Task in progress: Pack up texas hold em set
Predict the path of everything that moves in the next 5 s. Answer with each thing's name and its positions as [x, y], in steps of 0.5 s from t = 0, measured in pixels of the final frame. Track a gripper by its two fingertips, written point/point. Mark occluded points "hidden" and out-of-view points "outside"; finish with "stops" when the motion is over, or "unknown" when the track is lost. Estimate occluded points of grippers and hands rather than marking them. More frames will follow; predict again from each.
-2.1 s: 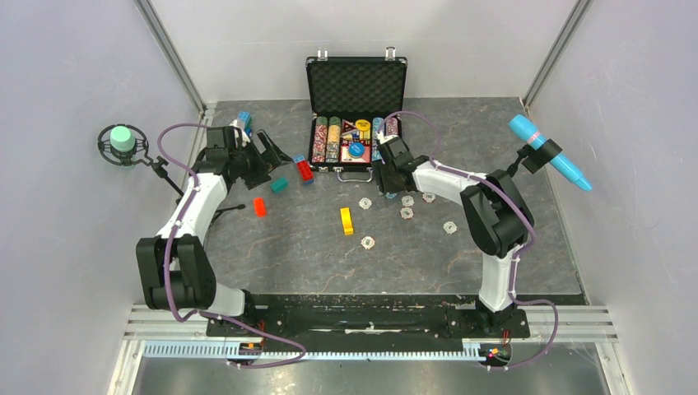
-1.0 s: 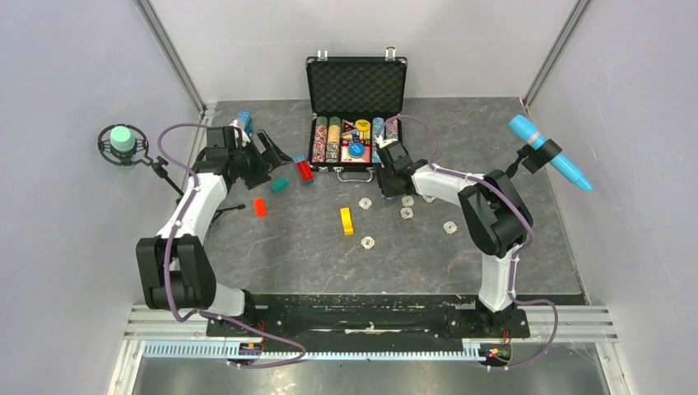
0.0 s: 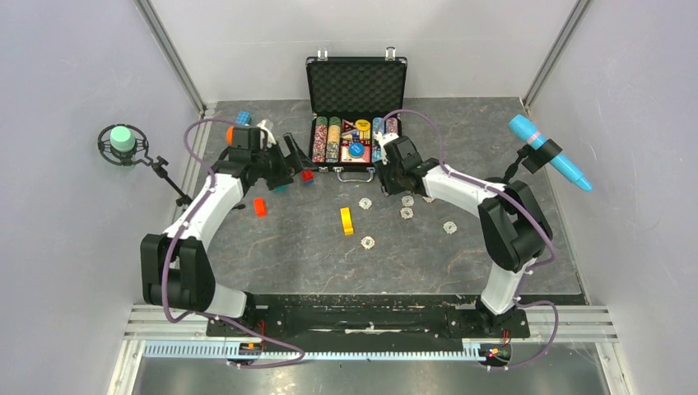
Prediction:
robot's left gripper: [294, 179]/[315, 166] [328, 187]/[345, 174] [352, 185]/[361, 172] [365, 190]/[370, 177] [371, 194]/[376, 182] [373, 195]/[377, 184] [376, 193]/[379, 186] stops
robot's right gripper: [384, 189]/[395, 184] [389, 195]/[399, 189] [386, 203]/[396, 197] [380, 199]/[389, 192] [377, 192]/[387, 184] [377, 194]/[386, 186] [377, 195]/[386, 187] [375, 197]/[383, 189] [374, 194]/[381, 185] stops

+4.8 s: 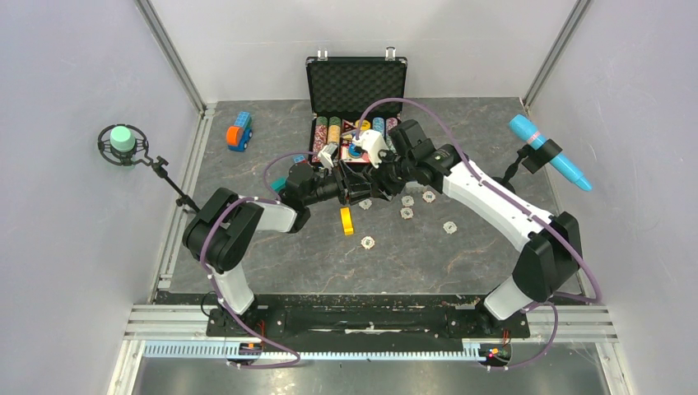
robot's right gripper: [372, 193]/[379, 183] [372, 195]/[378, 184] [369, 197]/[379, 180] [374, 174]/[392, 162] [384, 179]/[393, 179] [381, 179]/[385, 178] stops

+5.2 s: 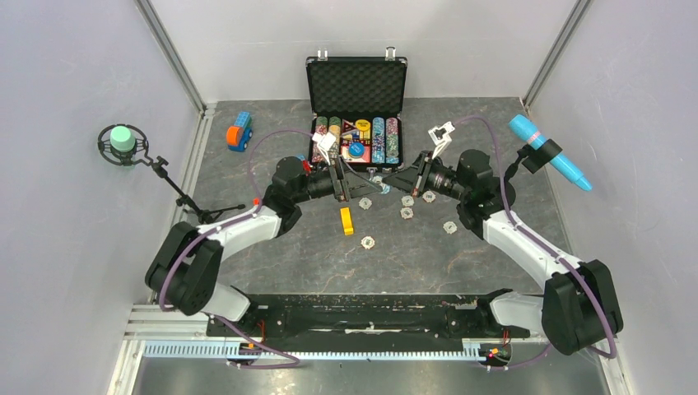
white poker chip: [378, 181] [383, 175] [381, 176] [374, 183] [368, 190] [367, 193] [368, 193] [368, 193] [368, 194] [368, 194] hidden
robot's left gripper: [375, 188]/[382, 188] [360, 182]/[380, 194] [360, 183]/[384, 204] [364, 181]/[387, 202] [367, 181]/[387, 199] [371, 184]/[385, 197] stops
robot's right gripper: [384, 179]/[384, 179] [389, 169]/[390, 169] [385, 171]/[385, 171] [377, 180]/[378, 180] [373, 185]/[373, 185] [372, 188]/[372, 188] stops

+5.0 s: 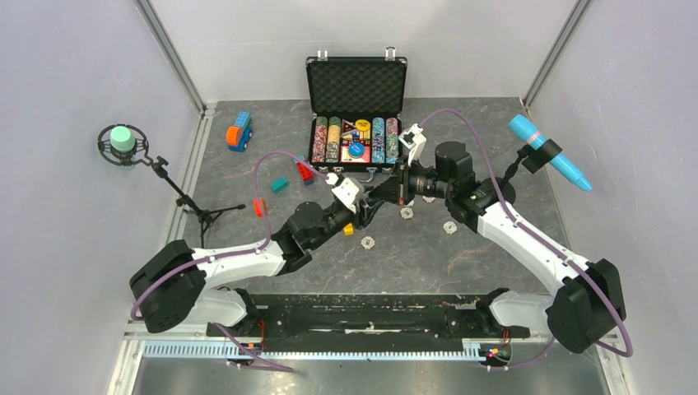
blue poker chip: hidden hidden [378, 185] [389, 166] [391, 148] [392, 148] [392, 154] stops
white poker chip: hidden hidden [376, 181] [388, 169] hidden hidden hidden hidden [393, 160] stops
robot's left gripper: [375, 187]/[385, 198] [370, 183]/[391, 204] [350, 179]/[378, 197] [308, 171]/[339, 174] [294, 171]/[325, 173] [284, 171]/[316, 176] stops
robot's right gripper: [370, 193]/[371, 193] [371, 194]/[371, 194] [381, 178]/[381, 178] [392, 163]/[392, 163] [393, 148]/[393, 147] [380, 141]/[380, 140] [392, 145]/[392, 145] [389, 155]/[389, 154] stops

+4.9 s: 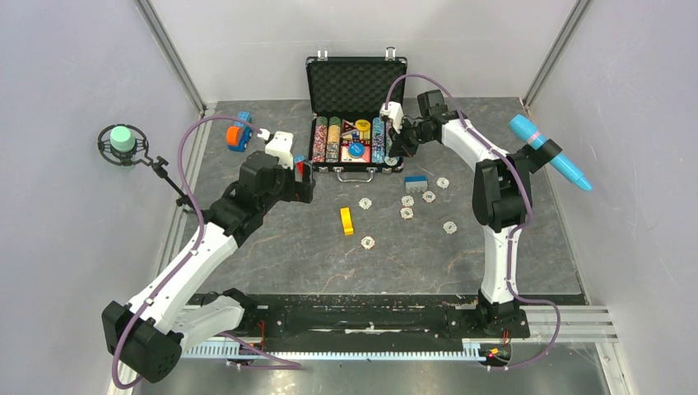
robot's right gripper: [391, 153]/[391, 153] [391, 149]/[392, 148] [391, 150]/[391, 149] [394, 158]/[394, 157] [394, 157]/[394, 156] [394, 158]/[394, 157] [391, 161]/[391, 158] [390, 164]/[390, 158] [389, 161]/[389, 154] [393, 160]/[397, 151] [411, 146]/[419, 141]

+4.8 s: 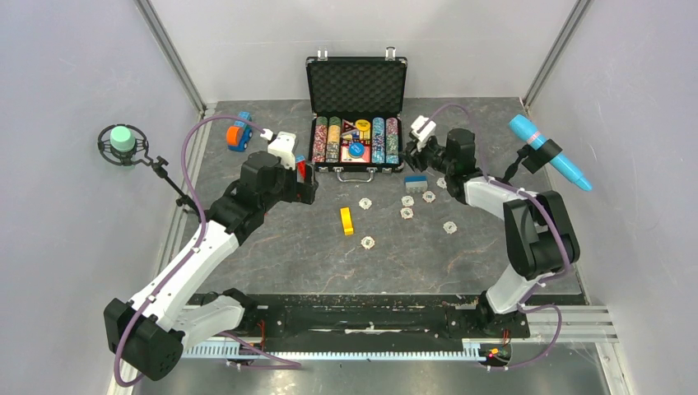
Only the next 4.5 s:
white poker chip: [443, 182] [443, 182] [443, 182] [443, 182] [443, 182] [443, 188] [444, 197] stops
robot's right gripper: [400, 153]/[407, 144] [422, 148]/[432, 146] [435, 166]/[449, 167] [437, 174]/[453, 176] [439, 178]/[454, 179] [439, 178]/[451, 179] [443, 179]/[450, 179] [442, 189]/[455, 189] [439, 189]/[453, 190] [438, 195]/[452, 195]

